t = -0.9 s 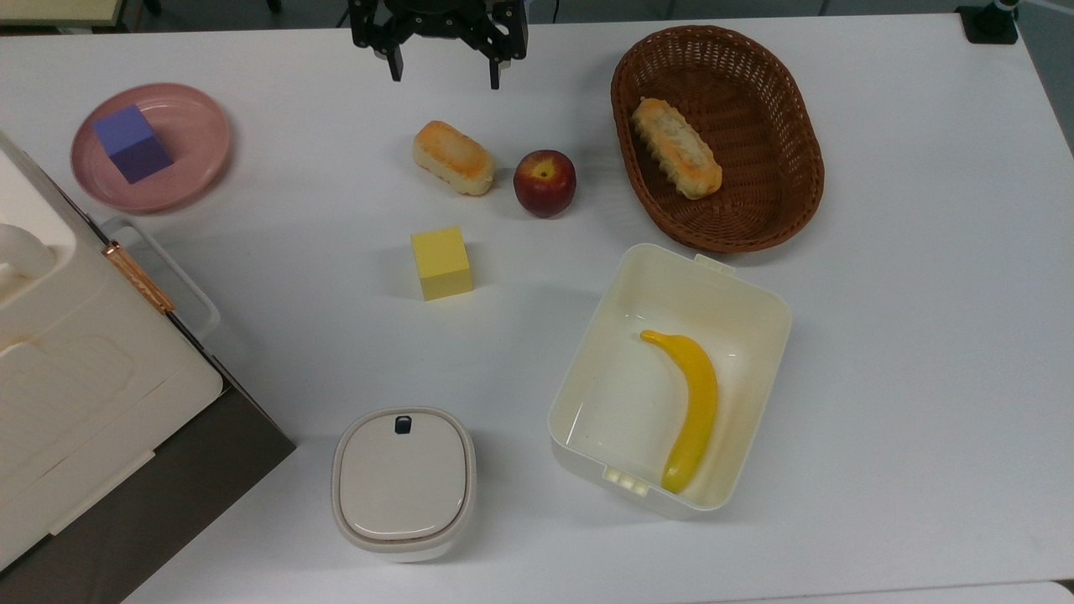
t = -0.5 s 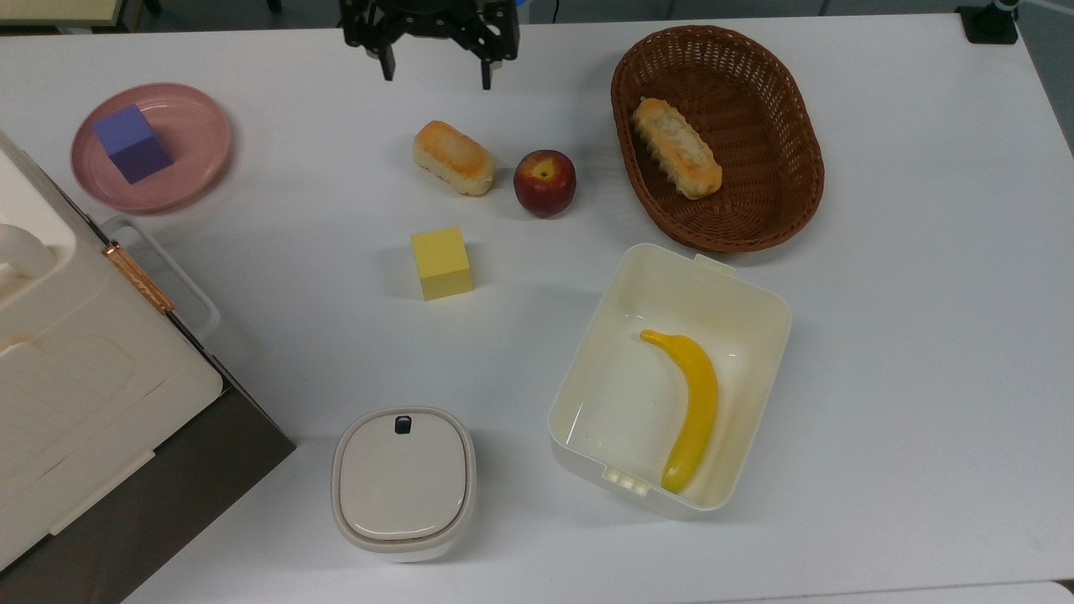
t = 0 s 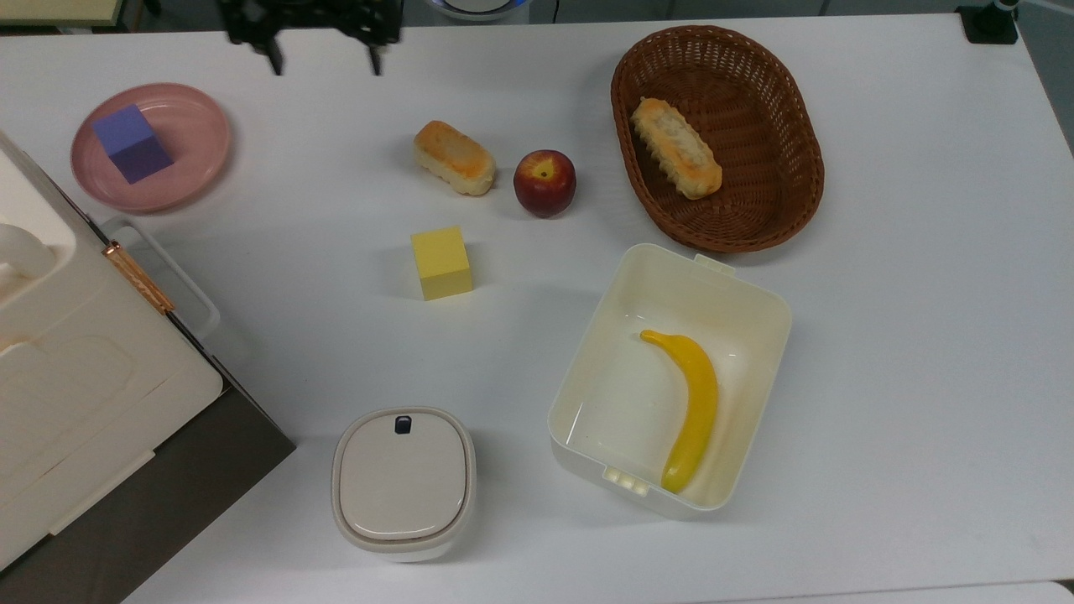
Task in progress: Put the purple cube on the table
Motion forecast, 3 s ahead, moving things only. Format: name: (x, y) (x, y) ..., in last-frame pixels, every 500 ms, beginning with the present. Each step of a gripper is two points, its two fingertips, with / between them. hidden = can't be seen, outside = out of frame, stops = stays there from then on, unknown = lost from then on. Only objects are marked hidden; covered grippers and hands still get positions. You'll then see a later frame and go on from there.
purple cube: (133, 144) (133, 144) (133, 144) (127, 142) (176, 160) (287, 211) (359, 262)
black robot gripper: (279, 72)/(378, 74) (163, 77)/(255, 63) (109, 127)/(192, 106) (91, 145)/(161, 132) (144, 164)/(209, 162) (257, 199)/(331, 202) (334, 218)/(425, 225)

